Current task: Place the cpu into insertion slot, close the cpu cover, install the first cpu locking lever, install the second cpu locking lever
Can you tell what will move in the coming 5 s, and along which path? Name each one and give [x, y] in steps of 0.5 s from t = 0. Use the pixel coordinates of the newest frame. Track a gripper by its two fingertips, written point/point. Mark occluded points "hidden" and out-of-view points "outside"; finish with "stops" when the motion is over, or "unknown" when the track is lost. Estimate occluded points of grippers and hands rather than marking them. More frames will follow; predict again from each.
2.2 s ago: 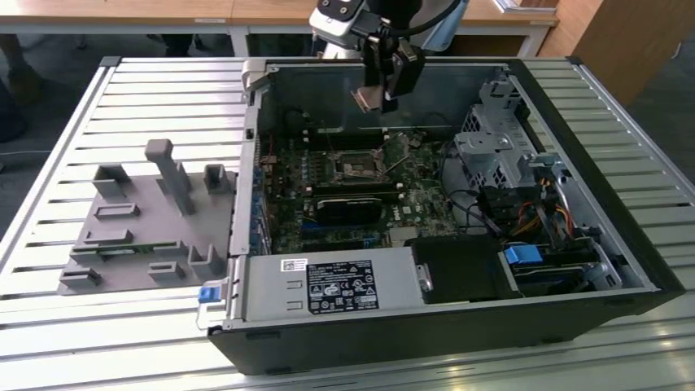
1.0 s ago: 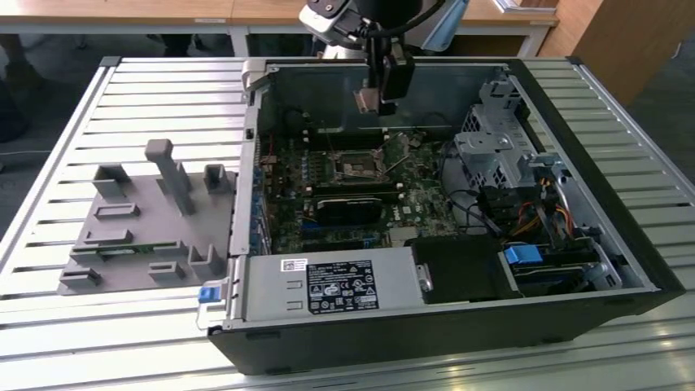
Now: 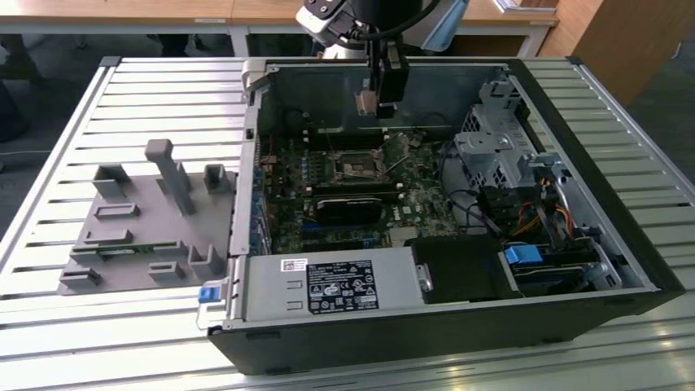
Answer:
square silver CPU chip: [371, 103] [371, 105] [370, 108] [370, 110] [369, 113] [369, 116] [369, 119] [368, 121] [368, 124] [368, 127] [367, 130]
gripper: [388, 136]/[381, 113] [388, 138]/[381, 115] [388, 141]/[381, 117] [387, 142]/[380, 120] [386, 145]/[379, 123] [386, 147]/[379, 125] [385, 150]/[379, 127] [385, 153]/[379, 130] [385, 156]/[379, 133] [385, 159]/[379, 136] [385, 161]/[378, 139]

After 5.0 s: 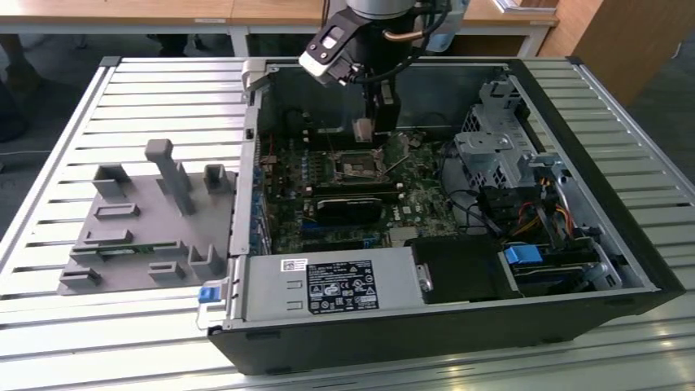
square silver CPU chip: [367, 130] [367, 132] [367, 134] [366, 135] [366, 136] [366, 137] [365, 140] [363, 142] stops
gripper: [385, 161]/[378, 139] [385, 163]/[377, 141] [385, 165]/[376, 143] [385, 166]/[376, 144] [385, 167]/[376, 146] [384, 169]/[376, 147] [383, 170]/[374, 149] [381, 172]/[374, 151] [380, 173]/[373, 152] stops

